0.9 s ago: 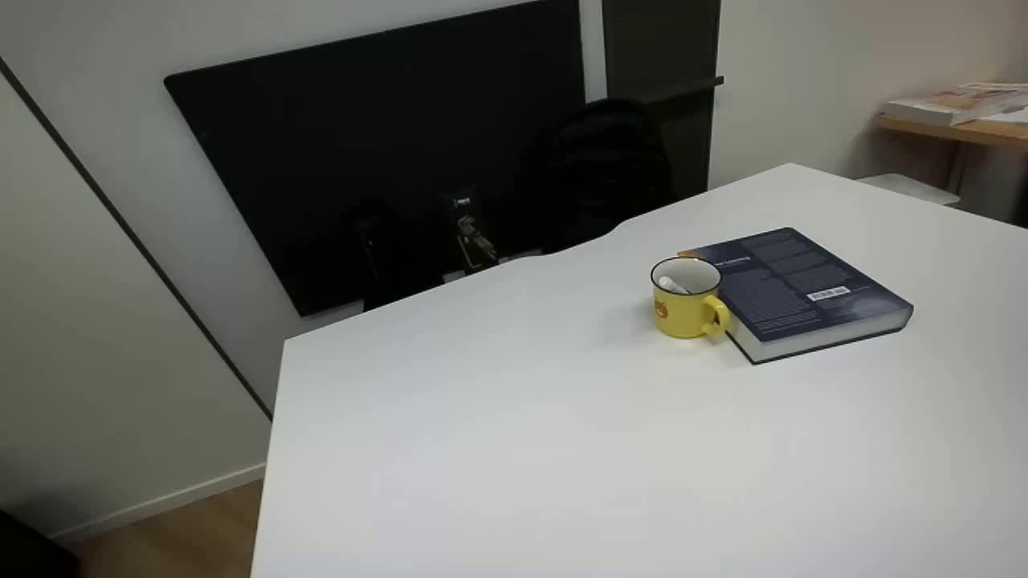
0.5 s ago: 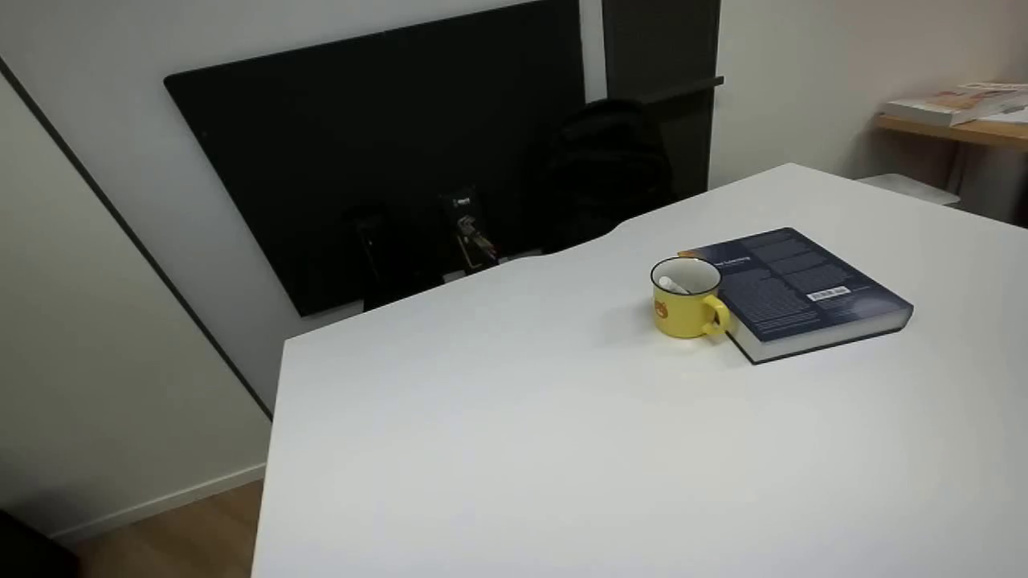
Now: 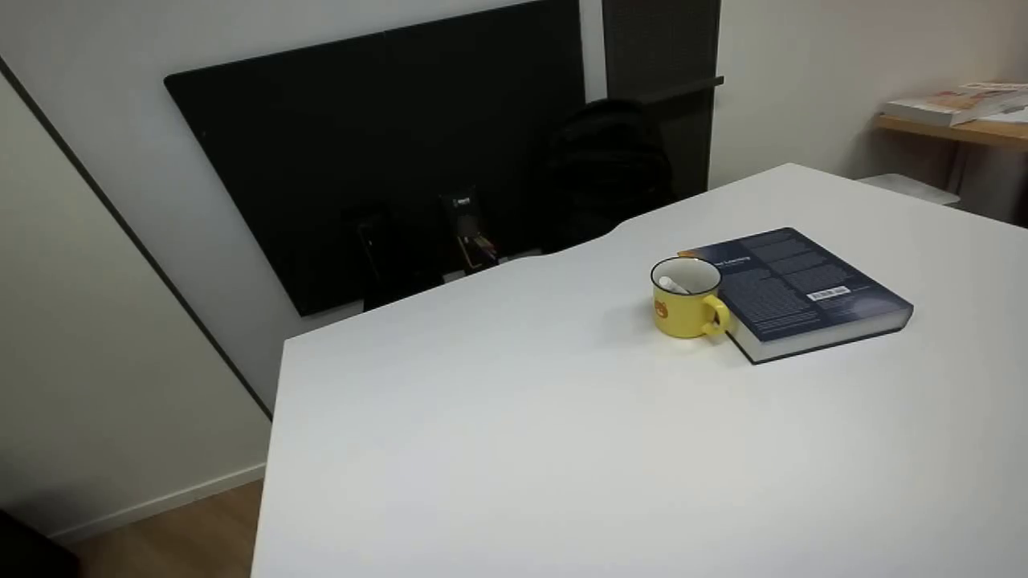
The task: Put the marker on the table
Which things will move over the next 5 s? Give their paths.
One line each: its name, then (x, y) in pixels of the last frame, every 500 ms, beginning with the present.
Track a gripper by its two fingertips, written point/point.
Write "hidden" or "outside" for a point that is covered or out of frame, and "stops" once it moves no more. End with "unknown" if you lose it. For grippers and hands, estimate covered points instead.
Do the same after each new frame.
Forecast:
gripper: outside outside (998, 323)/(1015, 405) (852, 282)/(834, 338) (790, 244)/(757, 288) (732, 241)/(695, 286) (718, 249)/(680, 297) (719, 249)/(682, 297) (718, 241)/(685, 291) (703, 228)/(670, 280) (693, 235)/(662, 286)

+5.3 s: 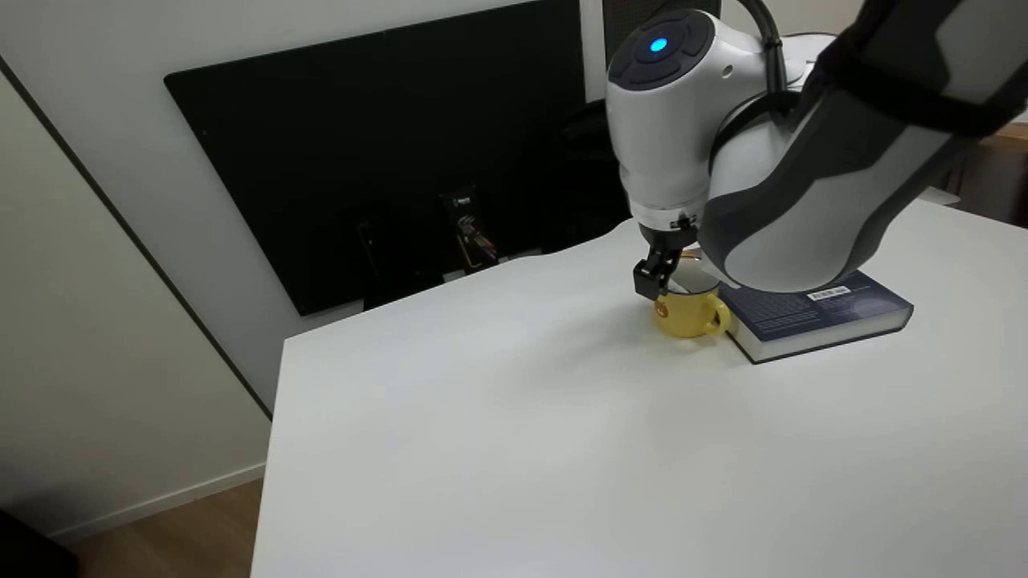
white marker with purple cap: (684, 294) (684, 291) (680, 284) (659, 246) (628, 209) (556, 220) (472, 307) (455, 367) (469, 424) (478, 452) (491, 473)
yellow mug: (689, 299) (688, 297) (685, 294) (680, 288) (676, 283) (676, 283) (676, 283) hidden hidden hidden hidden
gripper: (689, 239)/(658, 289) (678, 256)/(662, 281) (682, 268)/(676, 278) (664, 235)/(658, 244) (629, 191)/(622, 198) (556, 203)/(548, 208) (475, 289)/(466, 295) (461, 350)/(452, 359) (475, 412)/(466, 423) (493, 448)/(485, 460) (536, 502)/(522, 523)

